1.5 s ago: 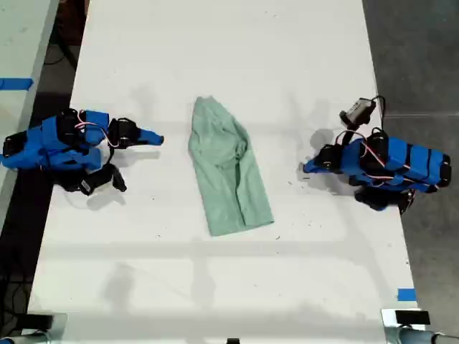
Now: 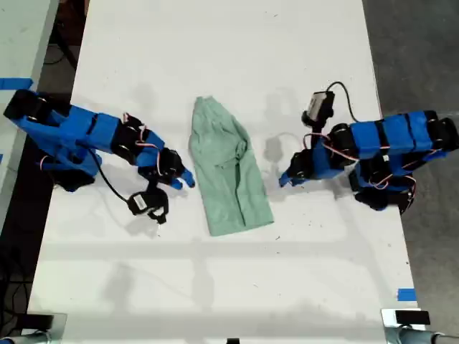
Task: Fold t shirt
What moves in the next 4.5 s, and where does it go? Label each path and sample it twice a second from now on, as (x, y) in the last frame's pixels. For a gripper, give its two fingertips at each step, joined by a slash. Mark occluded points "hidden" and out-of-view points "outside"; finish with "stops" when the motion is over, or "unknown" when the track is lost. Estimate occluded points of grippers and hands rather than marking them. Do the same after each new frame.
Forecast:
green t-shirt: (228, 170) (228, 170) (228, 170) (227, 170) (227, 170) (227, 170) (228, 170) (224, 169) (217, 163) (218, 153)
robot's left gripper: (187, 188)/(193, 187) (212, 224)/(224, 224) (214, 225)/(214, 225) (215, 225)/(215, 225) (215, 225)/(215, 225) (214, 226)/(215, 226) (214, 226)/(215, 226) (213, 231)/(214, 231) (210, 149)/(211, 149) (192, 125)/(198, 122)
robot's right gripper: (287, 180)/(295, 182) (270, 196)/(287, 196) (269, 202)/(269, 202) (275, 202)/(290, 204) (276, 201)/(293, 204) (270, 190)/(288, 193) (270, 206)/(285, 207) (251, 212)/(252, 212) (229, 136)/(230, 136) (230, 123)/(235, 124)

